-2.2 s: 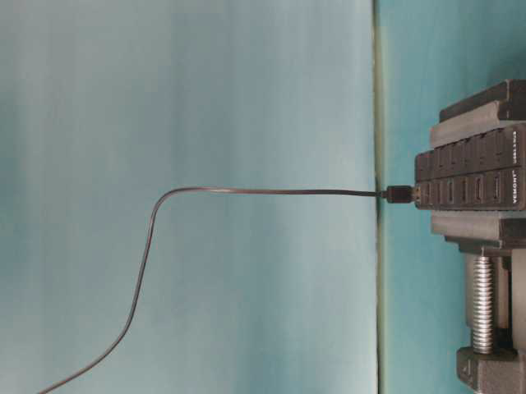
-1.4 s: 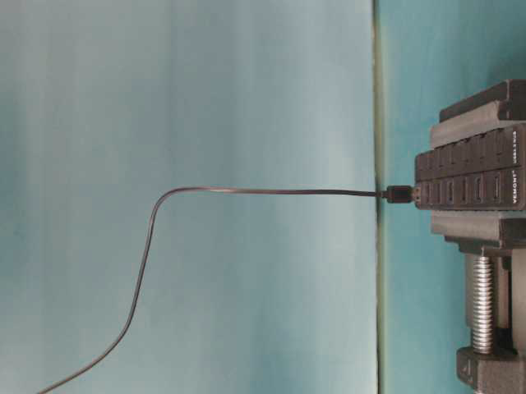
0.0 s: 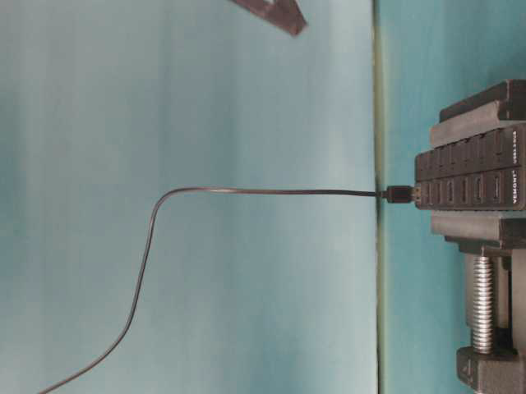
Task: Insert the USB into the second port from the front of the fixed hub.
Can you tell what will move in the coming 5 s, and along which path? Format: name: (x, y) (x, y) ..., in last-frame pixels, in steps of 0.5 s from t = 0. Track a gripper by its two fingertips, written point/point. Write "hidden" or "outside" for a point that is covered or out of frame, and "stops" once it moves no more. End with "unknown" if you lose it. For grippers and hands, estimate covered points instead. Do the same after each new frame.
robot's right gripper: (303, 27)/(303, 27) (333, 80)/(333, 80) (350, 118)/(350, 118) (364, 148)/(364, 148) (377, 163)/(377, 163) (375, 166)/(375, 166) (375, 177)/(367, 175) (386, 186)/(355, 175) (395, 206)/(364, 192) (396, 210)/(366, 196) (389, 208)/(372, 200)

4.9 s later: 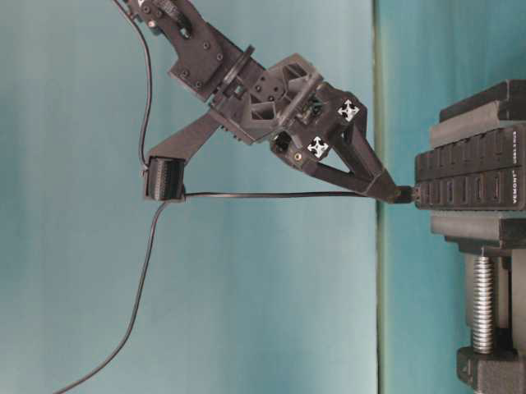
black USB plug with cable: (403, 195) (403, 195) (403, 195) (398, 197) (369, 201) (334, 204) (338, 200) (336, 201) (355, 199) (386, 195) (418, 191)
robot's right gripper: (391, 208)/(371, 199) (396, 208)/(380, 202) (391, 206)/(387, 205) (390, 207)/(386, 205) (357, 209)/(354, 207) (320, 209)/(318, 207) (324, 203)/(322, 202) (318, 205)/(316, 204) (337, 195)/(335, 194) (371, 198)/(368, 197) (406, 196)/(403, 195)

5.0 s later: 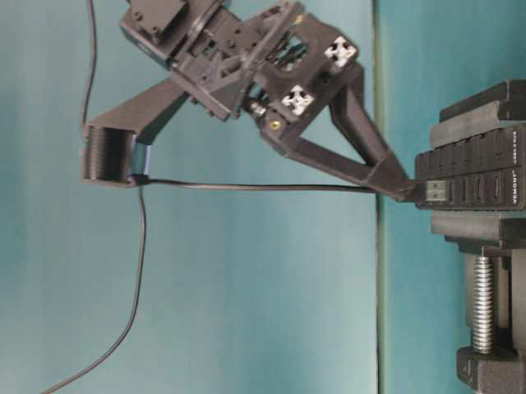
black USB plug with cable: (417, 191) (432, 192) (448, 190) (450, 190) (457, 190) (460, 190) stops
robot's right gripper: (405, 196)/(402, 196) (422, 199)/(418, 198) (433, 199)/(429, 198) (436, 197)/(432, 197) (449, 196)/(445, 196) (457, 192)/(452, 192) (469, 185)/(464, 185) (479, 177)/(474, 177) (483, 176)/(478, 176) (482, 177)/(477, 177) (491, 178)/(476, 177)

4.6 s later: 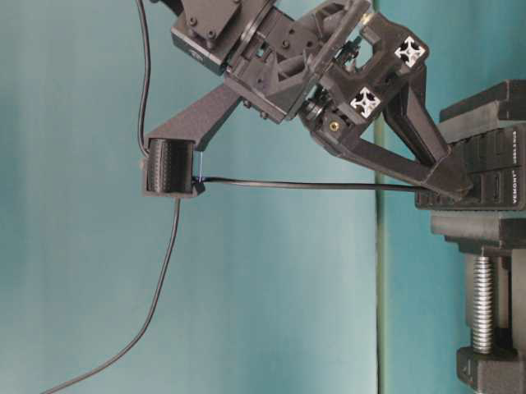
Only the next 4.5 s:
robot's right gripper: (482, 177)/(477, 177) (498, 177)/(475, 177) (517, 175)/(463, 175) (504, 182)/(453, 181) (453, 177)/(413, 176) (410, 142)/(379, 148) (407, 139)/(376, 146) stops

